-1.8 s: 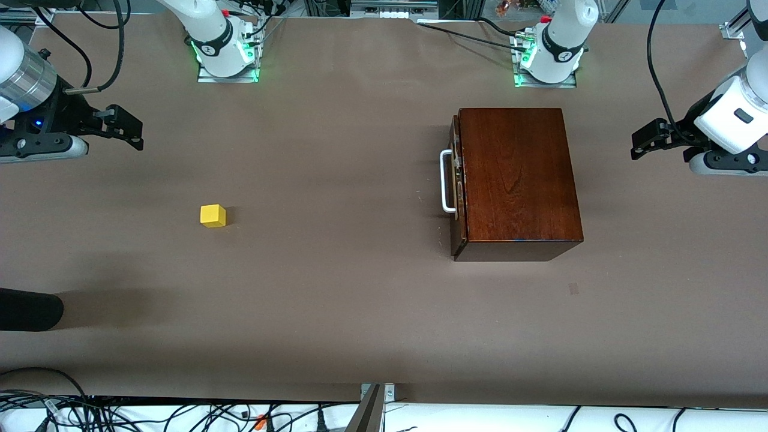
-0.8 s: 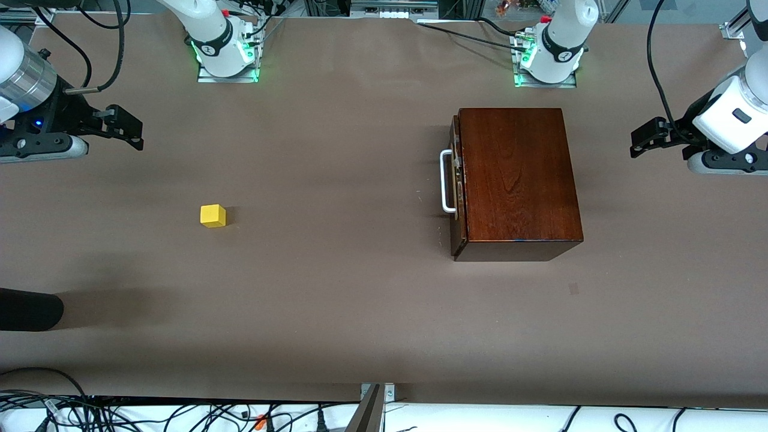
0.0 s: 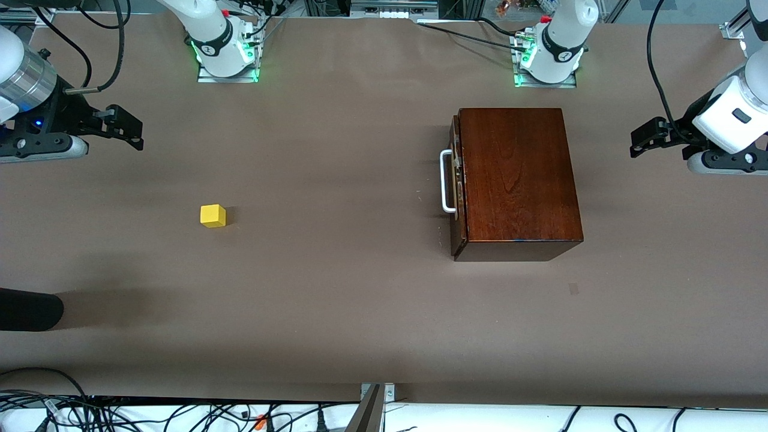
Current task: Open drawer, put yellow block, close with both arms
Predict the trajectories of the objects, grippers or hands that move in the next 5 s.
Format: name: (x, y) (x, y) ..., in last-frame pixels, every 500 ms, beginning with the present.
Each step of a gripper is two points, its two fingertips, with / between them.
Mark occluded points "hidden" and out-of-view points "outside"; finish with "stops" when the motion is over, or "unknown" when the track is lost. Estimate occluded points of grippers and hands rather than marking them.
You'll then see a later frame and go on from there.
robot's left gripper: (633, 152)/(682, 154) (633, 152)/(682, 154) (630, 151)/(678, 153) (581, 146)/(628, 149) (489, 143)/(532, 147) (426, 153)/(465, 152) (410, 164)/(444, 162) (412, 173)/(445, 172) stops

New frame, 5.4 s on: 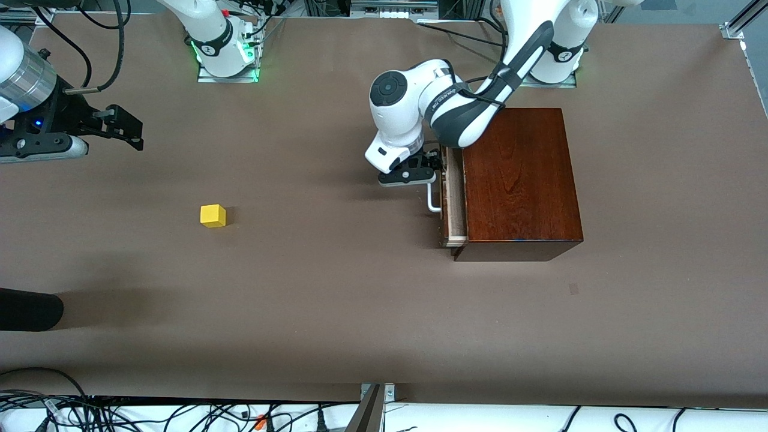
wooden drawer with white handle: (491, 182) (474, 182) stops
robot's left gripper: (398, 177)/(431, 174) (380, 170)/(413, 167) (378, 171)/(411, 167) (385, 166)/(421, 162) (456, 174)/(499, 170) (553, 173)/(601, 171) (630, 162)/(681, 163) (639, 151)/(689, 151) stops
robot's right gripper: (89, 149)/(139, 145) (89, 149)/(139, 145) (89, 149)/(139, 145) (89, 149)/(139, 145) (89, 149)/(140, 145) (103, 159)/(153, 154) (121, 174)/(167, 169) (155, 209)/(196, 204) (180, 218)/(216, 214) (192, 217)/(225, 213) (192, 213)/(224, 211)

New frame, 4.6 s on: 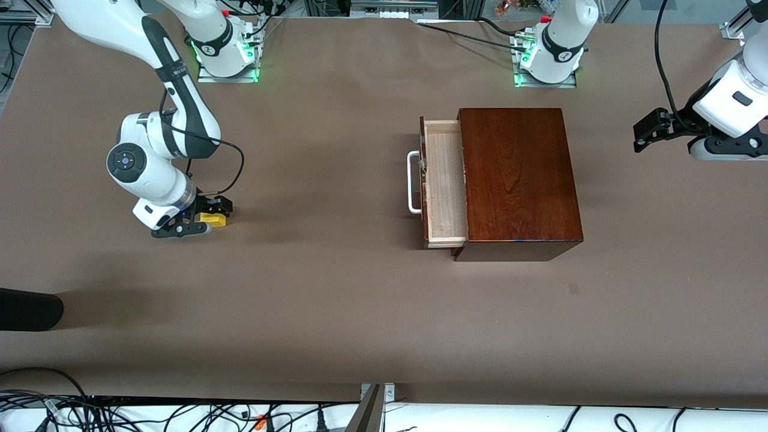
yellow block: (214, 216) (214, 216) (214, 216) (213, 216) (211, 219) (261, 197) (330, 167) (401, 139) (435, 138) (443, 148) (442, 157)
robot's right gripper: (193, 216)/(225, 213) (191, 213)/(223, 211) (193, 213)/(221, 211) (200, 213)/(219, 212) (197, 216)/(216, 214) (204, 210)/(225, 205) (289, 177)/(310, 167) (392, 138)/(407, 123) (432, 142)/(442, 127) (438, 152)/(443, 135) (440, 165)/(442, 148)

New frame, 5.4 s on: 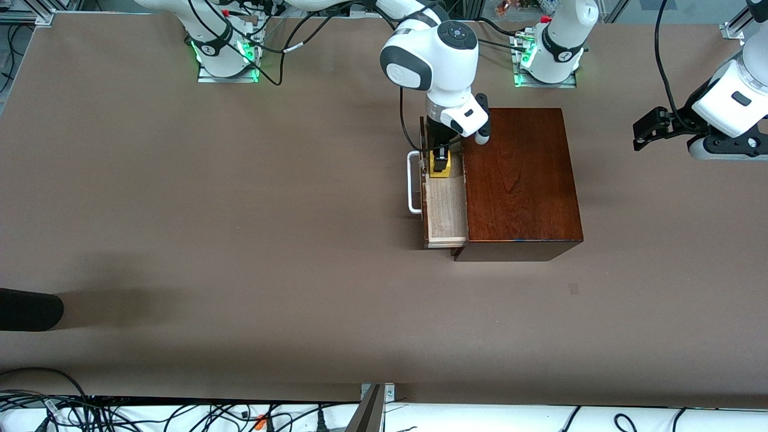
wooden drawer with white handle: (472, 182) (472, 182) (472, 182) (472, 182) (472, 182) (472, 182) (472, 182) (472, 182) (472, 182) (475, 182) (488, 182)
robot's left gripper: (637, 146)/(687, 146) (637, 146)/(687, 146) (637, 146)/(687, 146) (637, 145)/(686, 146) (605, 136)/(650, 141) (496, 122)/(536, 140) (427, 118)/(454, 148) (383, 131)/(392, 166) (400, 154)/(397, 187) (418, 164)/(415, 196) (435, 163)/(433, 196)
robot's right gripper: (437, 170)/(437, 154) (436, 172)/(436, 156) (436, 177)/(435, 150) (414, 154)/(420, 122) (272, 185)/(305, 151) (151, 168)/(201, 139) (101, 152)/(151, 128) (111, 155)/(159, 142) (113, 159)/(159, 149) (101, 158)/(150, 149) (97, 156)/(147, 148)

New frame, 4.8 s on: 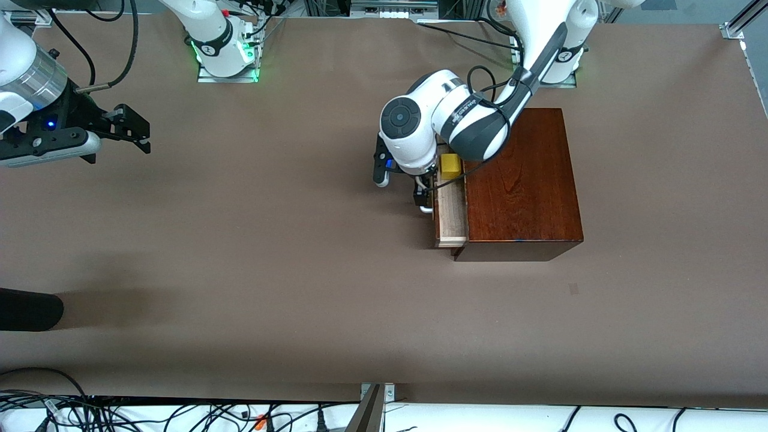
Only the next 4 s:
wooden drawer with white handle: (482, 182) (498, 182) (503, 182) stops
robot's left gripper: (429, 163)/(426, 196) (444, 165)/(443, 199) (448, 167)/(448, 201) (450, 168)/(450, 202) (455, 170)/(456, 204) (445, 161)/(450, 197) (491, 158)/(519, 190) (571, 157)/(614, 182) (622, 160)/(674, 165)
robot's right gripper: (96, 158)/(146, 149) (89, 152)/(140, 145) (86, 152)/(136, 146) (84, 152)/(135, 146) stops

